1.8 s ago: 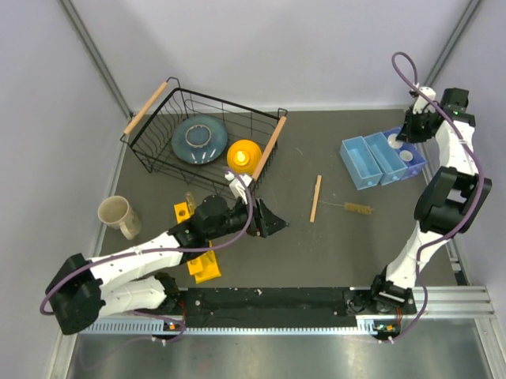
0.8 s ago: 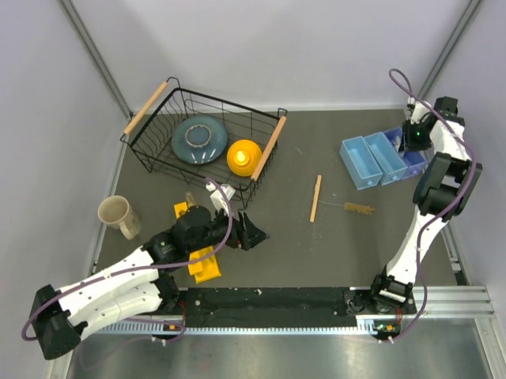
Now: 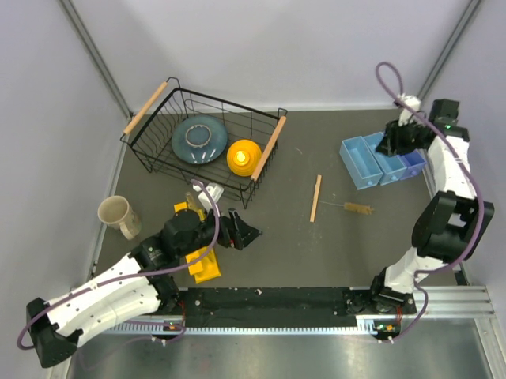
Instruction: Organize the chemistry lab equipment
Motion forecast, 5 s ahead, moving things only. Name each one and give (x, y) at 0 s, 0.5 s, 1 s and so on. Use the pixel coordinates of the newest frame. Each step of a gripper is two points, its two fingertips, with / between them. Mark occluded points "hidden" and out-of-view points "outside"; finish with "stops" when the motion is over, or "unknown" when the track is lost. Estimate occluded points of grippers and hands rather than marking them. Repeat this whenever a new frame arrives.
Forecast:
test tube brush with tan bristles: (353, 208) (353, 208) (353, 208) (356, 210) (363, 214) (370, 197) (375, 175) (380, 154) (383, 160) hidden hidden
robot's left gripper: (244, 225)/(261, 230) (237, 225)/(255, 229) (235, 227)/(253, 231) (235, 228)/(253, 232) (234, 228)/(252, 232) (232, 229)/(250, 233) (231, 230)/(249, 233) (232, 231)/(250, 234) (238, 235)/(256, 238) (267, 227)/(290, 235) (298, 209)/(324, 219)
robot's right gripper: (376, 150)/(385, 147) (332, 193)/(340, 187) (333, 207)/(338, 200) (337, 205)/(337, 205) (353, 216)/(353, 216) (357, 166)/(357, 166) (375, 127)/(375, 127) (377, 134)/(377, 133) (365, 147)/(370, 145) (347, 171)/(358, 167) (347, 175)/(359, 170)

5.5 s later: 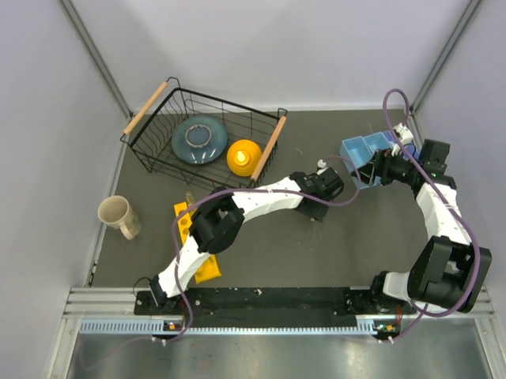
wooden test tube clamp: (317, 197) (316, 197) (307, 204) (316, 203) (320, 200) (318, 195) (316, 192) (333, 180) (366, 165) (374, 167) (369, 164)
robot's left gripper: (303, 211)/(316, 217) (307, 211)/(314, 214) (301, 219)/(301, 219) (308, 221)/(308, 221) (315, 220)/(315, 220) (314, 215)/(314, 215) (307, 213)/(314, 213) (265, 194)/(289, 201) (212, 206)/(235, 214) (204, 213)/(228, 220) (201, 213)/(225, 219)
robot's right gripper: (352, 173)/(365, 169) (352, 173)/(365, 169) (351, 175)/(364, 172) (346, 176)/(353, 174) (321, 179)/(328, 181) (308, 182)/(312, 184) (306, 186)/(308, 186) (330, 168)/(333, 168) (365, 145)/(369, 144) (365, 162)/(368, 161) (363, 162)/(372, 158)

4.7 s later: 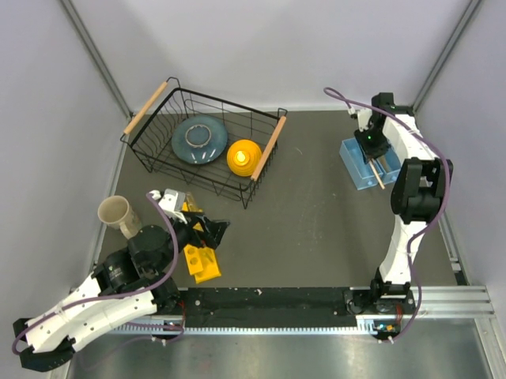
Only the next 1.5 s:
wooden test tube clamp: (374, 169) (368, 163) stops
robot's left gripper: (204, 213)/(228, 220) (193, 207)/(218, 213) (163, 170)/(196, 171) (148, 159)/(176, 152)
robot's right gripper: (366, 162)/(370, 161) (361, 158)/(374, 153) (386, 119)/(418, 110) (397, 123)/(432, 125)

